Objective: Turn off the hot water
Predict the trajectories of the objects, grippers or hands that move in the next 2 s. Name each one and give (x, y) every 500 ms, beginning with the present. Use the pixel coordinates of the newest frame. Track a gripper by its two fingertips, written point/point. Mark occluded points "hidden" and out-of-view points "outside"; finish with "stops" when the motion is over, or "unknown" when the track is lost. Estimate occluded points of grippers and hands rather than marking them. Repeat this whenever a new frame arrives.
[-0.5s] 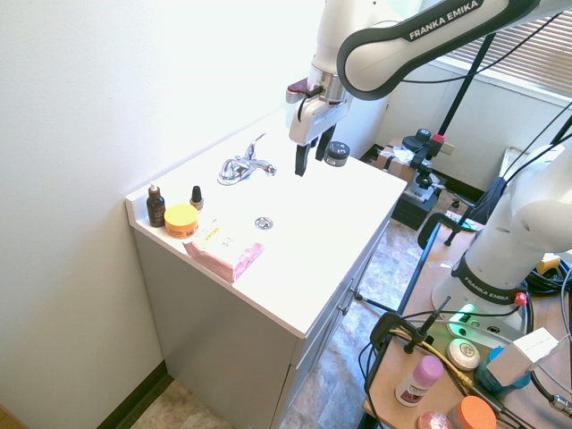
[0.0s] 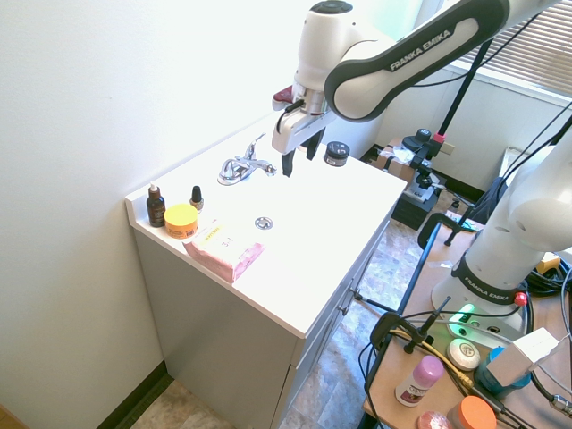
robot gripper: (288, 176)/(310, 160) (258, 168)/(283, 150) (245, 169)/(271, 152) (236, 172)/(262, 156) (231, 173)/(256, 159)

